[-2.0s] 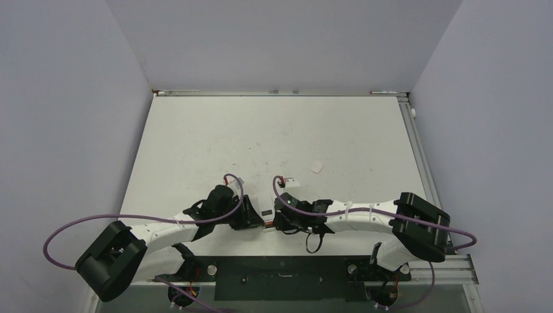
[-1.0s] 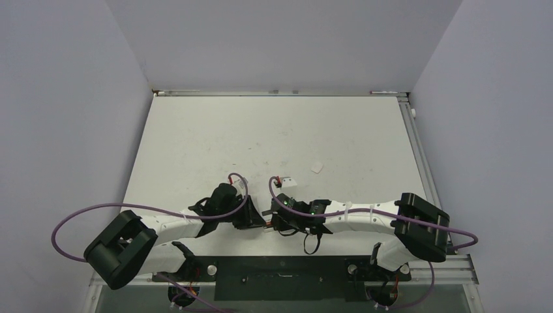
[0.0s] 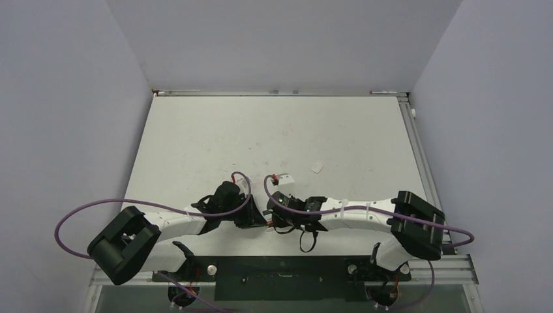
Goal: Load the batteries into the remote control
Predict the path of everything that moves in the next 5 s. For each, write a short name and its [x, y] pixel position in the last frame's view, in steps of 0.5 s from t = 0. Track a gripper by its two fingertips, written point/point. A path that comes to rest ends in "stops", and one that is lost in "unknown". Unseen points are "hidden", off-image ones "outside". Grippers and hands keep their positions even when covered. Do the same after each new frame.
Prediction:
robot's left gripper: [263, 223]/[266, 222] [263, 223]/[267, 222] [263, 223]/[267, 222] [263, 223]/[267, 222] [261, 223]/[265, 222] [248, 218]/[260, 216] [240, 201]/[260, 198] [243, 187]/[267, 184] [238, 185]/[261, 183] [237, 192]/[259, 192] [238, 194]/[260, 193]
robot's right gripper: [273, 218]/[278, 217] [275, 219]/[280, 218] [274, 220]/[277, 219] [271, 222]/[274, 221] [277, 215]/[281, 213] [289, 203]/[299, 200] [302, 202]/[321, 199] [317, 170]/[339, 169] [317, 166]/[335, 160] [313, 169]/[326, 161] [312, 172]/[324, 163]

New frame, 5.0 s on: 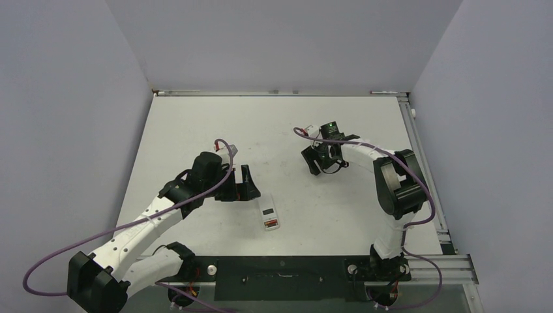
robot's left gripper: [238, 194]/[260, 193] [238, 195]/[260, 194] [238, 196]/[260, 195] [238, 196]/[260, 195] [238, 196]/[260, 195] [238, 199]/[260, 198] [243, 197]/[265, 193] [267, 180]/[285, 178] [283, 189]/[287, 189] [272, 196]/[274, 196] [264, 198]/[268, 198]
robot's right gripper: [311, 172]/[323, 163] [311, 173]/[321, 165] [311, 174]/[321, 166] [310, 176]/[320, 168] [311, 175]/[319, 169] [309, 185]/[318, 179] [299, 202]/[309, 195] [291, 218]/[302, 210] [292, 223]/[303, 215] [293, 224]/[304, 216] [292, 229]/[302, 220]

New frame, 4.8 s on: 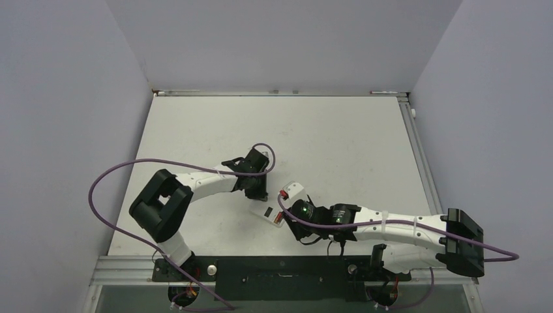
robot's left gripper: [265, 199]/[267, 199] [254, 191]/[269, 190] [230, 195]/[249, 190] [229, 199]/[247, 193] [230, 200]/[248, 194] [230, 200]/[248, 194] [231, 200]/[249, 194] [231, 200]/[249, 194] [232, 200]/[249, 194] [232, 200]/[249, 194] [226, 199]/[243, 192]
robot's right gripper: [293, 228]/[303, 219] [288, 223]/[296, 213] [292, 219]/[297, 207] [288, 224]/[292, 212] [283, 223]/[288, 212] [282, 224]/[287, 213] stops

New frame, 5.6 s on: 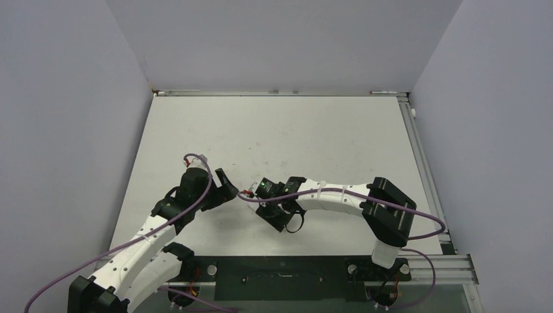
robot's left gripper: [219, 199]/[237, 190] [219, 198]/[237, 190] [219, 199]/[237, 191] [219, 199]/[237, 191] [219, 199]/[237, 191] [219, 200]/[238, 191] [228, 204]/[246, 196] [240, 203]/[252, 198] [249, 208]/[256, 206] [250, 213]/[256, 211] [251, 213]/[256, 212]
robot's right gripper: [278, 228]/[285, 217] [277, 225]/[284, 215] [277, 226]/[285, 216] [278, 226]/[285, 216] [281, 221]/[283, 219] [279, 220]/[282, 216] [285, 211]/[291, 207] [291, 217]/[298, 213] [288, 213]/[297, 211] stops

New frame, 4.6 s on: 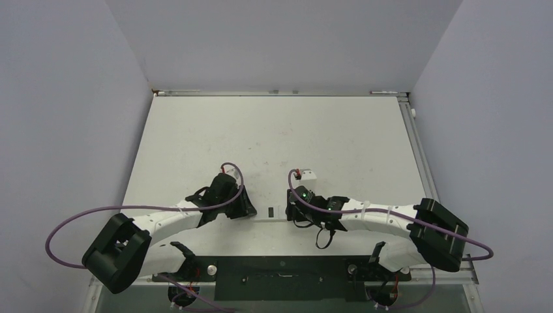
robot's left gripper: [250, 213]/[256, 211] [251, 213]/[256, 212] [251, 213]/[256, 212] [252, 214]/[257, 212] [247, 211]/[260, 209] [237, 204]/[256, 199] [231, 209]/[249, 202] [232, 212]/[250, 204] [233, 216]/[250, 208] [237, 214]/[253, 205] [250, 207]/[260, 199]
robot's right gripper: [287, 211]/[296, 210] [285, 214]/[294, 212] [284, 212]/[290, 211] [283, 212]/[288, 211] [283, 208]/[297, 203] [279, 213]/[293, 197] [275, 220]/[286, 204] [274, 221]/[285, 206] [269, 230]/[279, 216] [279, 230]/[292, 219] [276, 215]/[289, 210]

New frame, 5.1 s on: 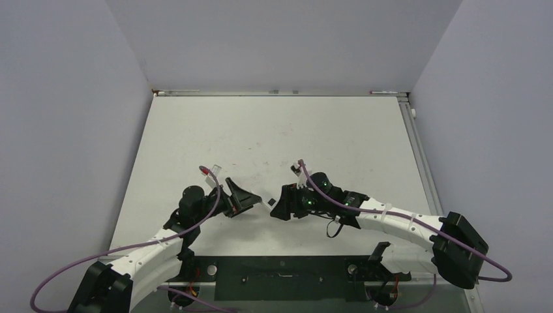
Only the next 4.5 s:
white remote control with red keypad: [270, 204] [258, 202] [255, 201] [256, 199] [260, 199] [265, 200] [271, 202] [274, 206] stops
robot's left gripper: [252, 204]/[261, 197] [257, 195]/[260, 192] [256, 194]/[257, 194] [255, 194]/[256, 194] [257, 192]/[259, 191] [259, 196]/[267, 193] [267, 198]/[278, 195] [268, 202]/[280, 199] [265, 198]/[285, 194] [252, 184]/[275, 183]
robot's right gripper: [272, 213]/[284, 209] [262, 212]/[269, 212] [260, 211]/[265, 212] [260, 210]/[265, 211] [275, 201]/[289, 199] [303, 197]/[324, 194] [313, 196]/[336, 194] [313, 195]/[337, 193] [316, 191]/[340, 190] [324, 178]/[349, 177]

